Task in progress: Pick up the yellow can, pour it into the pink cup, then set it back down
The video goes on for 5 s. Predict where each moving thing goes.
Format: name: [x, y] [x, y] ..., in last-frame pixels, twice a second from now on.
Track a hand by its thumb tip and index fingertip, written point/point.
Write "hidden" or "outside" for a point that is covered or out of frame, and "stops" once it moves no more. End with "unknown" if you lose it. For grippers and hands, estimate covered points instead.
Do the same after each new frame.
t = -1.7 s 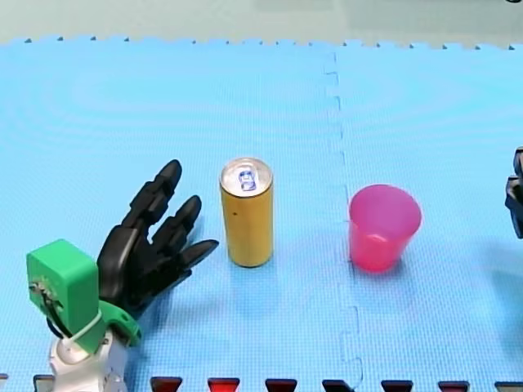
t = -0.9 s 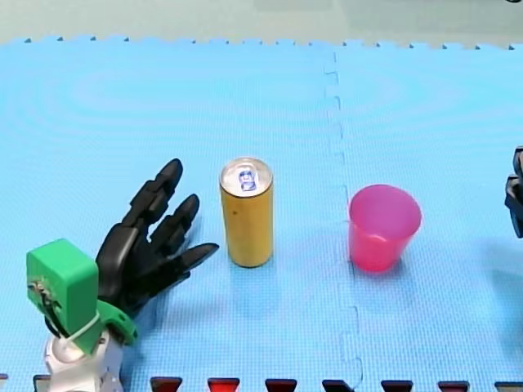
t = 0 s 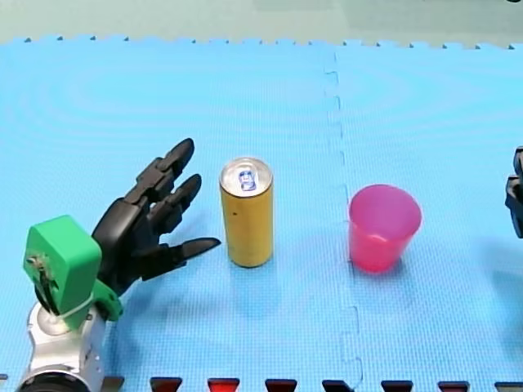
yellow can: [248, 213] [248, 213] [248, 213] [248, 213] [248, 213] [248, 213] [248, 213] [248, 213] [248, 213] [255, 213] [262, 211]
left robot hand: [218, 241]/[190, 141] [225, 240]/[207, 145] [230, 239]/[223, 146] [233, 240]/[235, 147] [238, 243]/[245, 153] [241, 240]/[249, 153] [243, 236]/[251, 151] [247, 227]/[253, 147] [255, 229]/[256, 151] [269, 232]/[265, 152] [283, 226]/[268, 157]

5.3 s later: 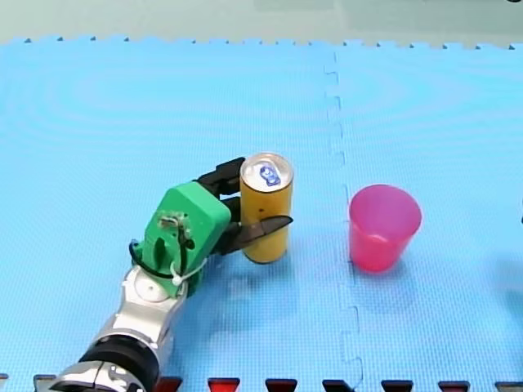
yellow can: [266, 208] [254, 203] [246, 203] [264, 148] [274, 150] [303, 143] [325, 126] [337, 131] [334, 131] stops
left robot hand: [290, 219]/[266, 161] [279, 215]/[252, 159] [270, 212]/[240, 162] [291, 163]/[252, 107] [306, 177]/[279, 110] [333, 180]/[317, 104] [355, 164]/[347, 81] [357, 170]/[363, 85] [344, 169]/[360, 87] stops
right robot hand: outside outside outside [521, 245]/[521, 166] [520, 249]/[517, 167] [518, 252]/[515, 169] [515, 254]/[513, 171] [514, 251]/[512, 170] [511, 249]/[508, 168] [509, 249]/[505, 167] [509, 249]/[503, 167]

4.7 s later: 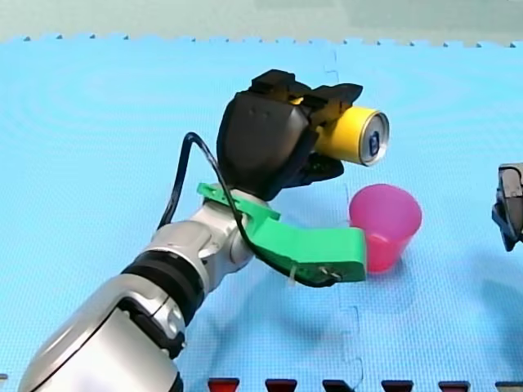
yellow can: [333, 131] [334, 131] [335, 129] [335, 128] [334, 127] [324, 127] [303, 126] [274, 126] [261, 130] [247, 150] [235, 179]
left robot hand: [342, 169]/[360, 88] [341, 169]/[363, 89] [340, 168]/[365, 88] [339, 166]/[366, 86] [337, 165]/[366, 87] [331, 164]/[354, 85] [320, 161]/[325, 80] [306, 152]/[277, 76] [288, 147]/[243, 85] [273, 164]/[226, 109] [263, 197]/[222, 133]
right robot hand: [508, 249]/[503, 167] [509, 249]/[503, 167] [511, 249]/[503, 167] [512, 250]/[503, 168] [512, 251]/[503, 169] [512, 252]/[504, 170] [513, 252]/[504, 170] [514, 252]/[506, 171] stops

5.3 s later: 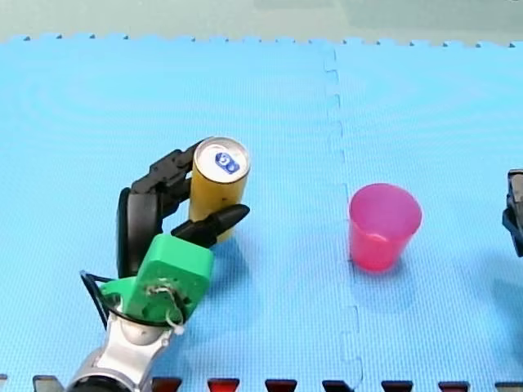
yellow can: [217, 189] [215, 197] [214, 205] [218, 209] [225, 211] [224, 215] [224, 219] [220, 220] stops
left robot hand: [247, 209]/[209, 140] [244, 213]/[204, 153] [242, 216]/[200, 164] [246, 219]/[205, 166] [254, 225]/[212, 165] [253, 228]/[212, 172] [251, 232]/[211, 182] [252, 245]/[197, 172] [255, 249]/[195, 166] [256, 247]/[199, 166] [239, 245]/[183, 165]
right robot hand: [521, 255]/[512, 173] [521, 250]/[517, 174] [521, 247]/[521, 175] [521, 246]/[521, 175] [521, 244]/[521, 173] outside outside outside outside outside outside

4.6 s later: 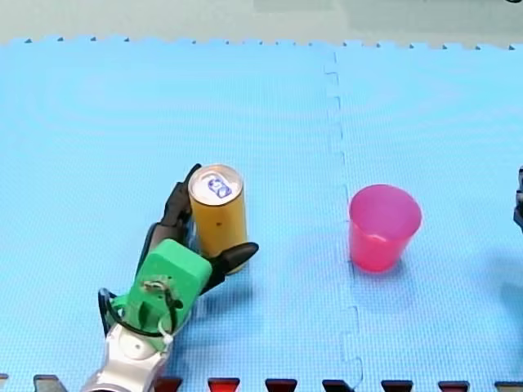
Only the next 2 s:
left robot hand: [257, 247]/[199, 166] [235, 245]/[178, 165] [214, 243]/[157, 163] [208, 249]/[154, 167] [206, 246]/[156, 167]

